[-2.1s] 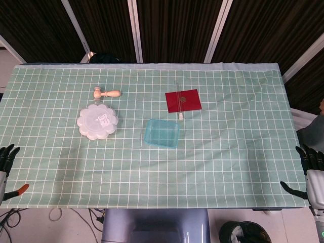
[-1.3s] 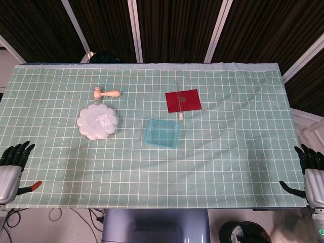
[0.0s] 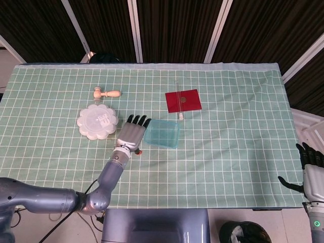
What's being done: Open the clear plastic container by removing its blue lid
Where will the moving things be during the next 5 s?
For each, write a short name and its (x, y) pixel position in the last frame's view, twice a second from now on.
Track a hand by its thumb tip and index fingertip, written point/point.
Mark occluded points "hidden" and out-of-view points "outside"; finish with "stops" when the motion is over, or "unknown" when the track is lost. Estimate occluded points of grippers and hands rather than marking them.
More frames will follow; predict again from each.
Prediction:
blue plastic lid: (162, 133) (162, 133) (162, 133) (166, 135) (176, 144) (182, 155) (186, 160) (187, 163) stops
clear plastic container: (162, 134) (162, 134) (162, 134) (166, 136) (176, 145) (182, 156) (185, 160) (187, 163) stops
left robot hand: (140, 153)/(150, 119) (148, 150)/(157, 117) (155, 149)/(165, 118) (161, 150)/(172, 119) (166, 157)/(182, 129) (171, 166)/(190, 141) (174, 171)/(194, 146) (176, 173)/(195, 148) stops
right robot hand: (278, 177)/(296, 144) (277, 177)/(294, 144) (276, 178)/(294, 145) (275, 178)/(291, 145) (259, 179)/(272, 145) (224, 182)/(230, 147) (199, 185)/(202, 150) (192, 185)/(197, 150) (191, 183)/(198, 149) (192, 182)/(199, 147) (190, 180)/(200, 146)

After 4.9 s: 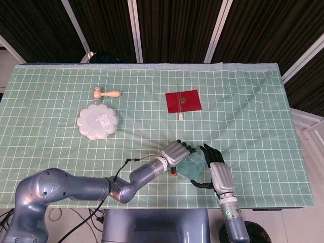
blue plastic lid: (188, 164) (188, 163) (187, 163) (187, 162) (189, 163) (191, 162) (190, 162) (192, 160) (196, 156) (203, 149) (208, 144)
clear plastic container: (188, 165) (187, 164) (187, 165) (187, 164) (188, 165) (188, 164) (186, 165) (184, 166) (179, 167) stops
left robot hand: (176, 175)/(196, 150) (175, 175)/(195, 149) (176, 176)/(195, 149) (175, 176)/(194, 148) (176, 178)/(196, 149) (177, 175)/(198, 147) (175, 174)/(196, 146) (169, 171)/(191, 144) (160, 162)/(181, 133) (146, 153)/(165, 122) (127, 149)/(143, 115)
right robot hand: (191, 181)/(200, 146) (189, 179)/(199, 145) (190, 180)/(198, 145) (188, 178)/(198, 144) (189, 174)/(199, 140) (190, 172)/(198, 146) (191, 169)/(195, 162) (194, 166)/(198, 164) (199, 156)/(202, 154) (208, 145)/(212, 142) (222, 138)/(228, 124)

